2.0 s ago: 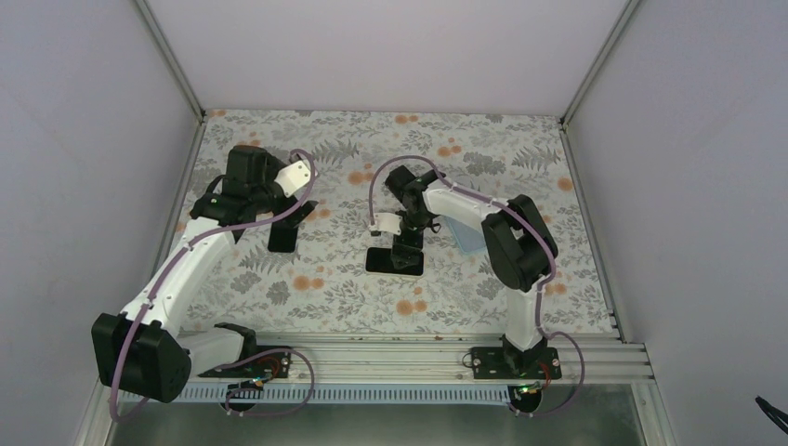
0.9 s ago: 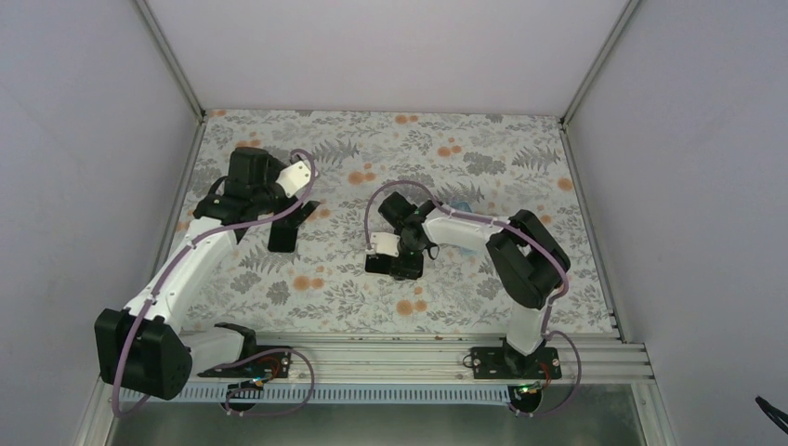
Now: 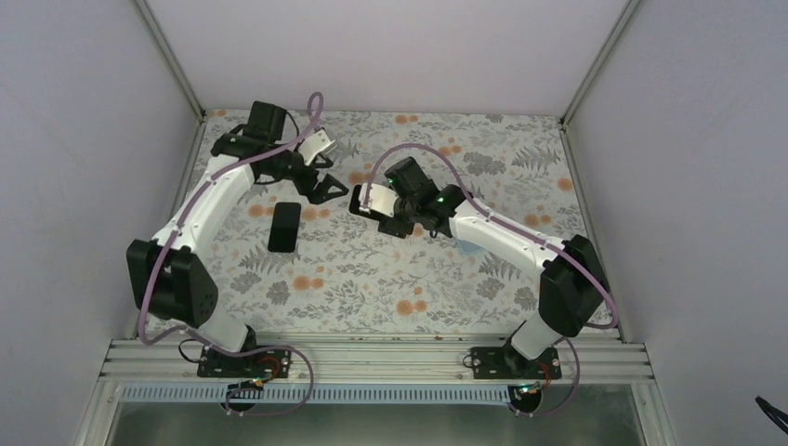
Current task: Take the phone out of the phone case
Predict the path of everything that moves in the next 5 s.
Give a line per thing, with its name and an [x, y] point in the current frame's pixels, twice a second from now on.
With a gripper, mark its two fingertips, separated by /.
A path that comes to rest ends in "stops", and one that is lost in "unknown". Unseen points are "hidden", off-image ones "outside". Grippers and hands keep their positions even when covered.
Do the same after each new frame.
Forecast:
black phone: [379, 207] [376, 184] [373, 176] [371, 180] [368, 190] [371, 204] [375, 211] [377, 209] [382, 229] [383, 221] [387, 215]
beige phone case: [379, 207] [376, 184] [373, 176] [371, 180] [368, 190] [371, 204] [375, 211] [377, 209] [382, 228] [383, 220] [387, 215]
robot's left gripper: [331, 164]/[347, 191] [342, 170]/[354, 187] [353, 175]/[356, 179] [355, 178]/[356, 179] [348, 185]/[348, 188] [352, 204]/[353, 208] [356, 205]/[356, 209] [359, 207]/[359, 211] [360, 223]/[359, 227] [358, 218]/[358, 223] [364, 210]/[364, 215]
robot's right gripper: [381, 223]/[390, 193] [375, 201]/[387, 171] [374, 194]/[386, 163] [377, 197]/[393, 158] [410, 204]/[422, 165] [409, 225]/[416, 192] [406, 228]/[412, 197] [407, 226]/[412, 198] [412, 207]/[419, 179] [423, 224]/[428, 193] [423, 228]/[430, 195]

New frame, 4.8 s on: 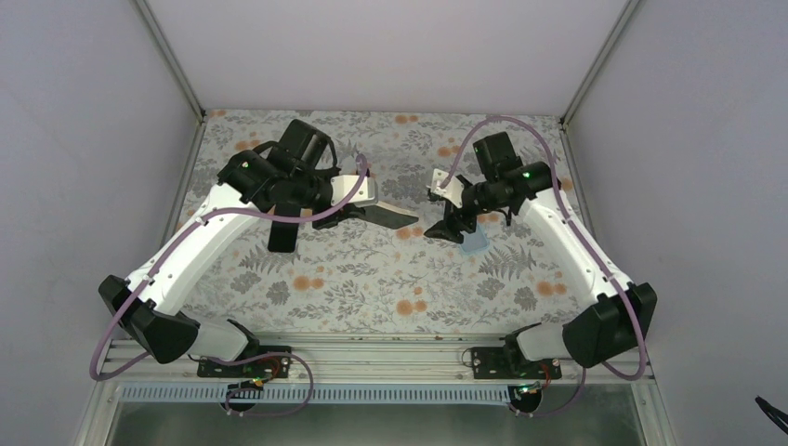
black phone: [387, 214] [387, 216] [388, 217] [388, 218] [388, 218] [387, 214] [387, 210] [385, 211] [375, 219] [367, 217] [365, 209]
beige phone case: [387, 214] [387, 216] [388, 217] [388, 218] [388, 218] [387, 214] [387, 210] [385, 211] [375, 219] [367, 217] [365, 209]
robot's left gripper: [363, 209]/[363, 214] [364, 209]/[364, 214] [363, 212]/[364, 217] [363, 213]/[363, 217] [364, 213]/[364, 217] [365, 212]/[365, 216] [364, 211]/[364, 215] [364, 208]/[364, 212] [355, 211]/[355, 216] [344, 202]/[345, 206] [344, 183]/[348, 196]
robot's right gripper: [427, 233]/[432, 199] [424, 219]/[432, 186] [427, 219]/[435, 187] [425, 221]/[431, 191] [423, 222]/[429, 192] [423, 221]/[428, 192] [421, 212]/[429, 184] [413, 206]/[421, 178] [384, 225]/[381, 196] [375, 218]/[372, 203] [375, 214]/[375, 212]

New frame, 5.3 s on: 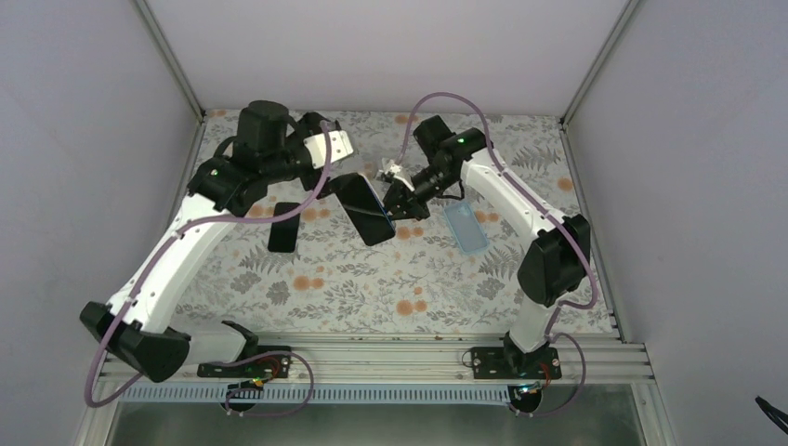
black phone: [363, 208] [380, 137] [382, 99] [384, 101] [385, 101] [385, 99] [382, 102] [375, 116] [352, 161] [339, 206] [343, 222]
beige phone case: [363, 208] [380, 137] [382, 99] [384, 101] [386, 101] [387, 99] [388, 99] [406, 99] [449, 123] [431, 212] [423, 234]
robot's left gripper: [336, 126]/[354, 172] [326, 73]/[358, 122] [375, 105]/[397, 148] [384, 108]/[406, 149] [378, 106]/[401, 141] [381, 118]/[394, 134] [375, 113]/[377, 115] [373, 122]/[376, 123] [344, 177]/[345, 178] [335, 213]/[335, 215] [341, 223]/[340, 224]
robot's right gripper: [377, 220]/[377, 218] [394, 155]/[395, 153] [391, 117]/[392, 117] [392, 119]/[393, 118] [392, 121]/[394, 121] [392, 118]/[393, 117] [391, 118]/[392, 118] [408, 110]/[410, 110] [457, 136]/[459, 135] [443, 232]/[445, 232] [431, 242]/[434, 241]

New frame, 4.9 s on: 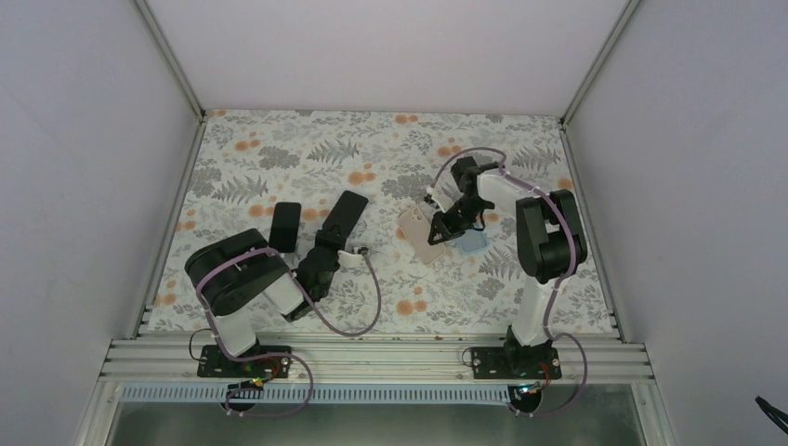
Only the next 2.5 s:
black phone: [341, 219] [350, 231] [358, 232] stops
robot's left gripper: [340, 220]/[339, 221] [348, 232]/[347, 239] [367, 231]/[358, 268] [325, 154]/[339, 200] [176, 170]/[221, 183] [193, 197]/[232, 204]
robot's right gripper: [430, 243]/[434, 242] [428, 234]/[440, 230] [433, 214]/[459, 198] [508, 139]/[552, 125] [549, 170]/[593, 172] [551, 171]/[594, 175]

